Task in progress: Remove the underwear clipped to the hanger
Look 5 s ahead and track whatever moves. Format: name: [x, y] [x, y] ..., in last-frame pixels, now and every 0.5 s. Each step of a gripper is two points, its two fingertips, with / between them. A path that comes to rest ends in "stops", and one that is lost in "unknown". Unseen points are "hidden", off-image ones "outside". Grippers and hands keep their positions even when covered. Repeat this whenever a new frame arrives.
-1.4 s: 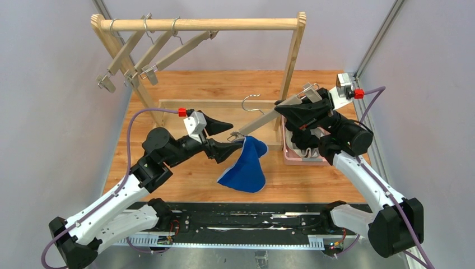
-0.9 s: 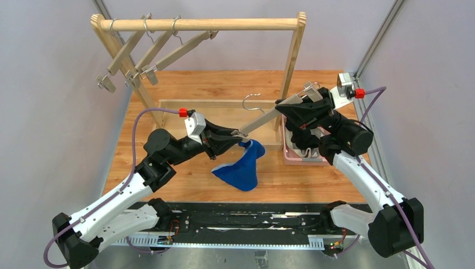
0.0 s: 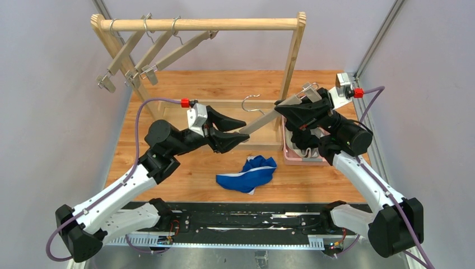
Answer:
blue underwear: [247, 175] [247, 175] [247, 175] [247, 175] [247, 175] [240, 180] [241, 181] [263, 153] [298, 120] [308, 110] [305, 117]
wooden clip hanger: [274, 113] [274, 113] [275, 112] [238, 96] [219, 101] [221, 89] [221, 79] [218, 65] [215, 49] [213, 43] [212, 42]
robot's left gripper: [246, 123]/[249, 135] [256, 130]/[256, 131] [255, 131]/[255, 131] [223, 118]/[223, 118] [208, 119]/[208, 119] [211, 101]/[212, 101] [214, 97]/[214, 97] [210, 84]/[210, 84] [206, 70]/[206, 70] [207, 60]/[207, 60] [198, 61]/[211, 65]
robot's right gripper: [276, 105]/[276, 102] [277, 106]/[276, 103] [276, 116]/[274, 98] [266, 137]/[274, 122] [253, 182]/[260, 169] [247, 194]/[252, 181] [246, 190]/[247, 189] [268, 152]/[269, 151] [321, 117]/[322, 117] [324, 105]/[325, 105] [316, 112]/[318, 112]

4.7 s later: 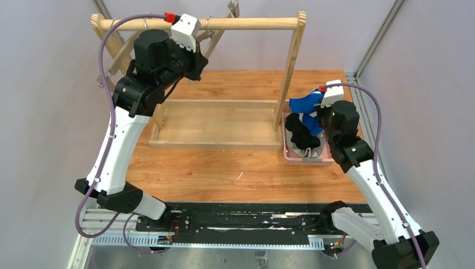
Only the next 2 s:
blue underwear: [308, 110] [304, 121] stops
wooden clip hanger: [213, 42] [211, 42] [206, 48] [205, 48] [203, 51]
robot's left gripper: [205, 59]/[206, 59] [189, 61]/[213, 69] [178, 80]/[203, 91] [179, 110]/[201, 122] [185, 131]/[204, 143]
robot's right gripper: [323, 106]/[324, 106] [313, 117]/[315, 117] [308, 121]/[325, 120] [319, 117]/[340, 118] [326, 128]/[348, 129]

